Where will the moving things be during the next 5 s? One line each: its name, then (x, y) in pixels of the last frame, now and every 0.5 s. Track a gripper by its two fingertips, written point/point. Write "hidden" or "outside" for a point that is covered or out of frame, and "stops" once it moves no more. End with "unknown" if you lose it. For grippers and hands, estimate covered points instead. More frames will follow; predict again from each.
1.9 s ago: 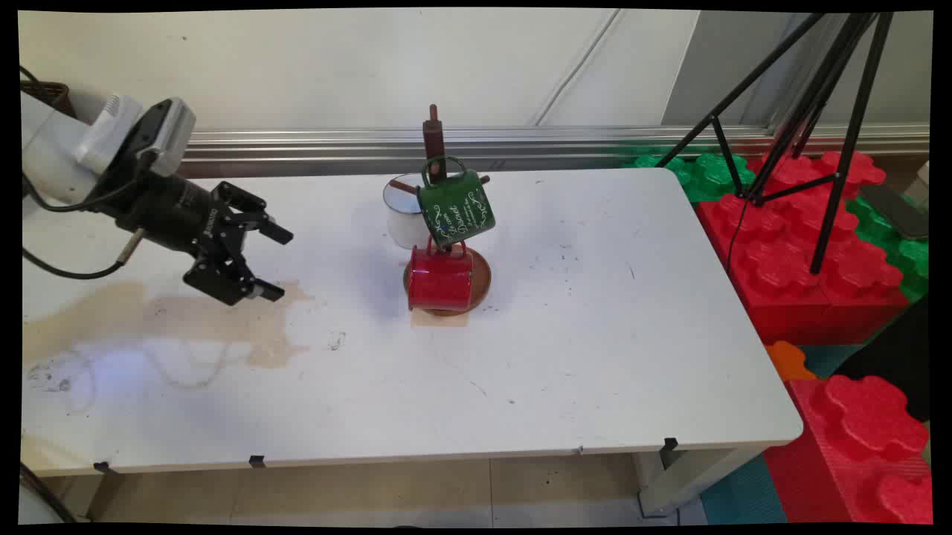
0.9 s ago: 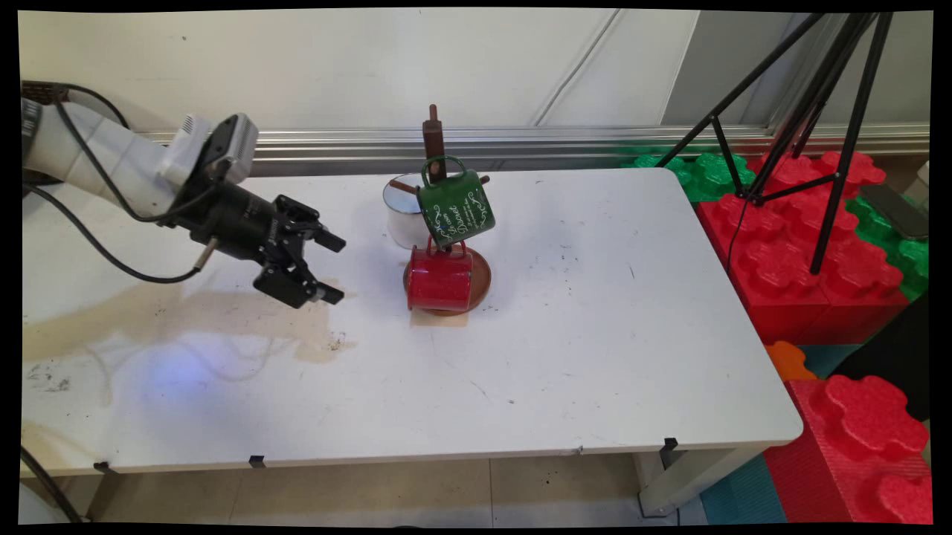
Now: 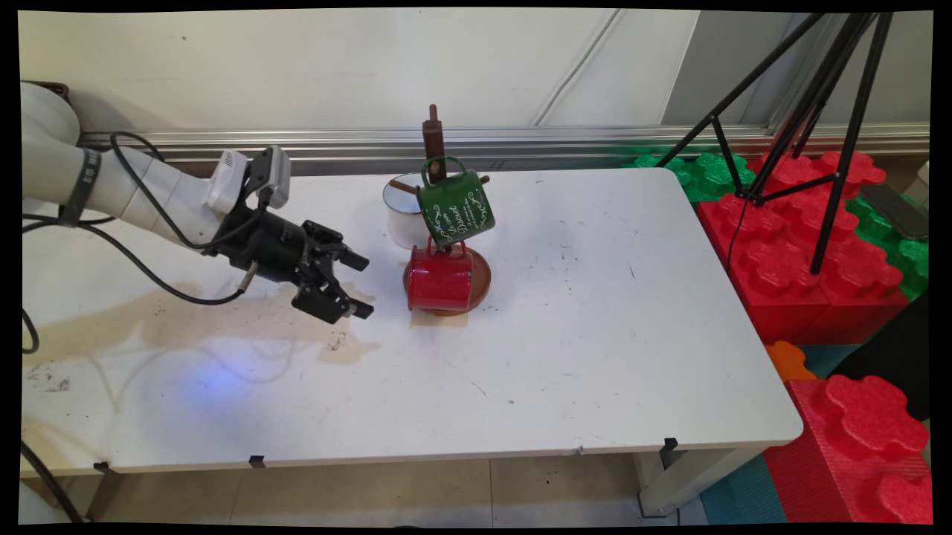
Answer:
black robot gripper: (366, 265)/(370, 312) (373, 267)/(380, 311) (381, 266)/(393, 308) (389, 265)/(401, 305) (397, 262)/(410, 302) (401, 260)/(417, 298) (403, 260)/(421, 296) (410, 265)/(424, 294) (422, 276)/(426, 288) (422, 280)/(422, 286) (419, 282)/(418, 288)

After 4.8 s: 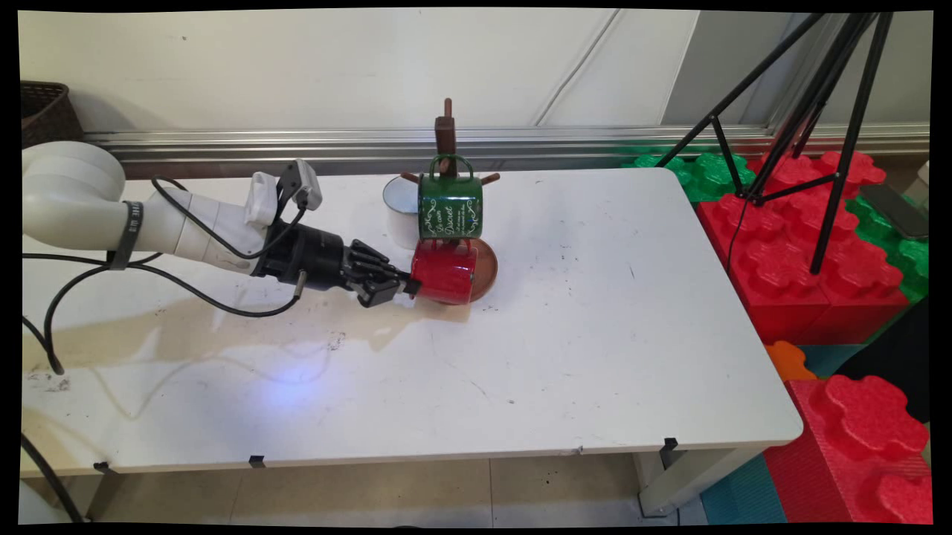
red enamel mug: (445, 269) (444, 271) (441, 277) (433, 290) (408, 295) (383, 296) (356, 283) (329, 270) (295, 253) (270, 241) (248, 235)
black robot gripper: (419, 281)/(419, 287) (418, 283)/(417, 289) (413, 290)/(411, 296) (404, 303)/(401, 311) (378, 307)/(375, 314) (351, 306)/(348, 313) (324, 292)/(321, 298) (295, 276)/(292, 283) (263, 259)/(260, 265) (238, 245)/(236, 251) (220, 238)/(217, 244)

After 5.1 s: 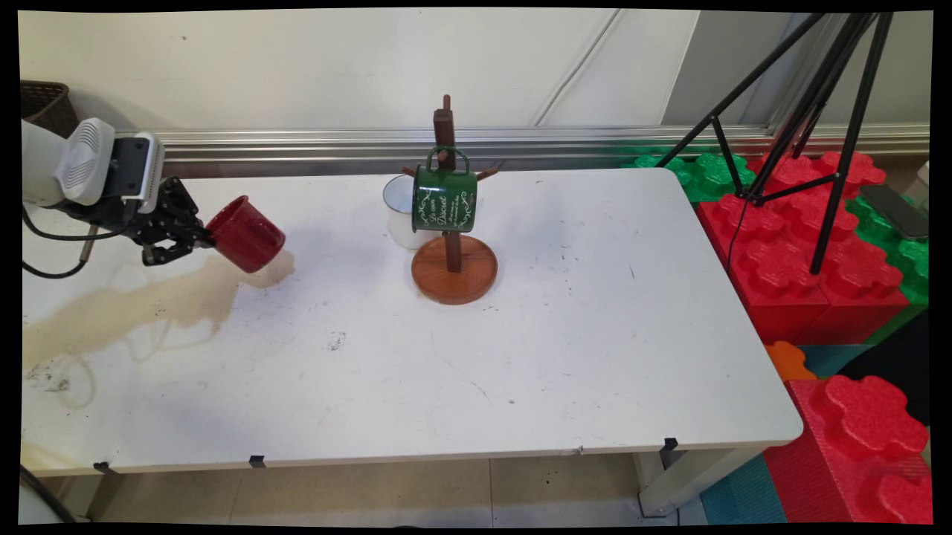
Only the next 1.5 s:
red enamel mug: (245, 235) (233, 235) (229, 237) (227, 240)
black robot gripper: (217, 238)/(214, 244) (206, 236)/(202, 242) (203, 234)/(197, 244) (201, 231)/(193, 246)

